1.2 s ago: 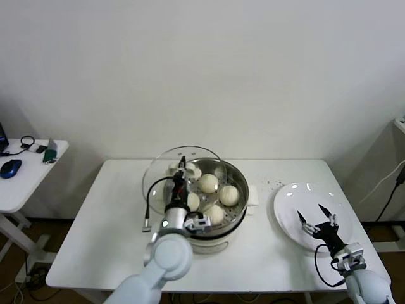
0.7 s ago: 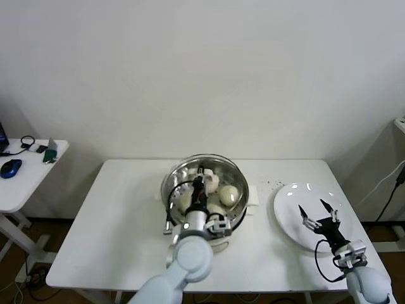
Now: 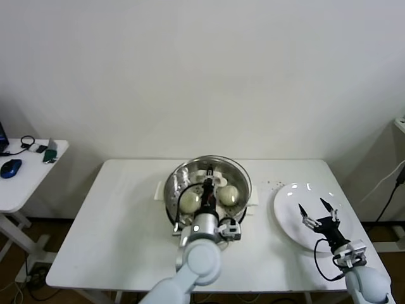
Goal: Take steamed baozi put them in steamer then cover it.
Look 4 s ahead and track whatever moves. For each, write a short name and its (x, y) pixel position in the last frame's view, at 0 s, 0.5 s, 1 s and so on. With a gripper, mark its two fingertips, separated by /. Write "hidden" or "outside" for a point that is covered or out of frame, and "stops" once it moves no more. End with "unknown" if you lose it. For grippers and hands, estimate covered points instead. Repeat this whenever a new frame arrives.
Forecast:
robot's left gripper: (211, 165)/(211, 167) (207, 168)/(207, 170) (207, 169)/(207, 171) (207, 170)/(207, 172) (207, 163)/(208, 174) (196, 164)/(200, 183) (177, 167)/(187, 186) (130, 175)/(155, 189) (89, 213)/(121, 215)

